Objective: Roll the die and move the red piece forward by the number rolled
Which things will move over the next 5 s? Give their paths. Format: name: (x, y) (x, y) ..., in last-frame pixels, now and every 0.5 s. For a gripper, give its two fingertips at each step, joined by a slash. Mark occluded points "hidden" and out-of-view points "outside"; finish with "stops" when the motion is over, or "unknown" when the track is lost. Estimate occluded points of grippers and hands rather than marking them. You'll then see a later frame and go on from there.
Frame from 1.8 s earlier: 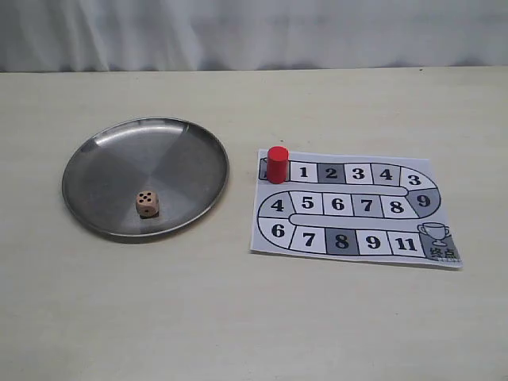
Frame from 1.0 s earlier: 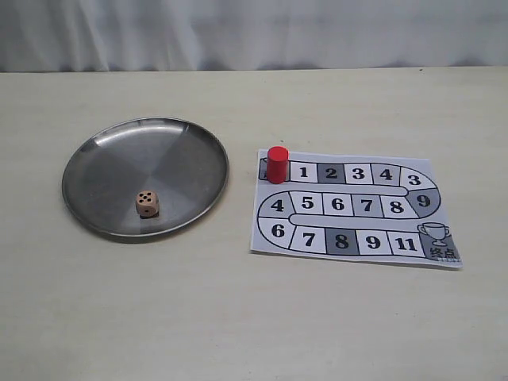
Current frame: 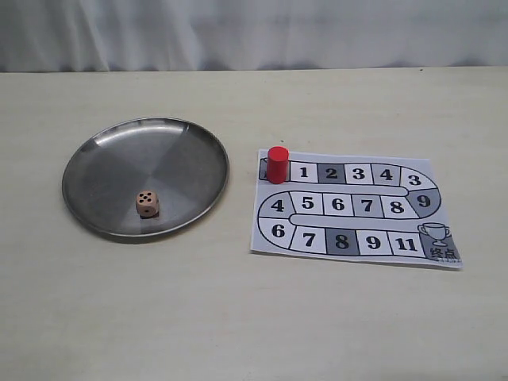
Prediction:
wooden die: (147, 204) (147, 204) (147, 204) (147, 204) hidden hidden (329, 133) (331, 154) (368, 192) (381, 199) (381, 199)
black robot gripper: outside outside (99, 200)/(132, 179) (114, 213)/(152, 195) (134, 215)/(157, 202) (203, 187)/(223, 178) (285, 153)/(306, 146) (321, 160)/(342, 155) (317, 170)/(339, 156) (317, 123)/(360, 123) (338, 189)/(368, 176)

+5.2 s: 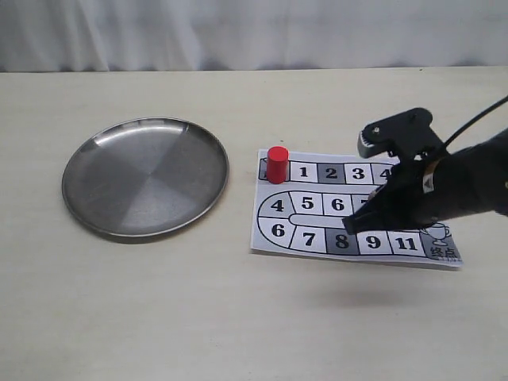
red cylindrical game piece: (277, 164) (277, 164) (277, 164) (277, 164) (277, 164) (280, 164) (283, 163) (287, 163) (301, 129) (317, 116) (325, 139)
black robot gripper: (349, 228)/(370, 206) (361, 241)/(381, 220) (356, 235)/(377, 217) (354, 215)/(377, 210) (351, 195)/(378, 202) (326, 185)/(351, 188) (301, 175)/(324, 174) (276, 165)/(298, 160) (290, 127)/(312, 125) (307, 113)/(329, 111) (315, 135)/(337, 133)

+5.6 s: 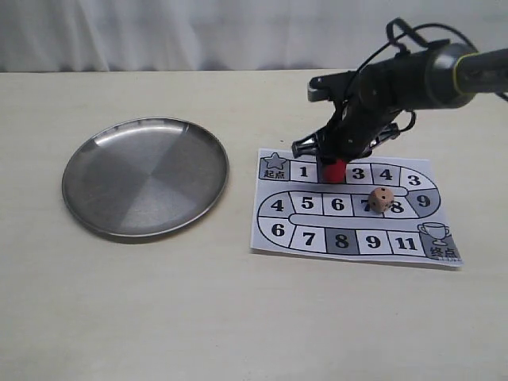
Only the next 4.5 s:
black robot gripper: (325, 162)/(347, 160) (313, 157)/(350, 152) (321, 16)/(366, 29) (409, 161)/(423, 112) (456, 253)/(460, 174) (492, 331)/(492, 231) outside outside outside outside

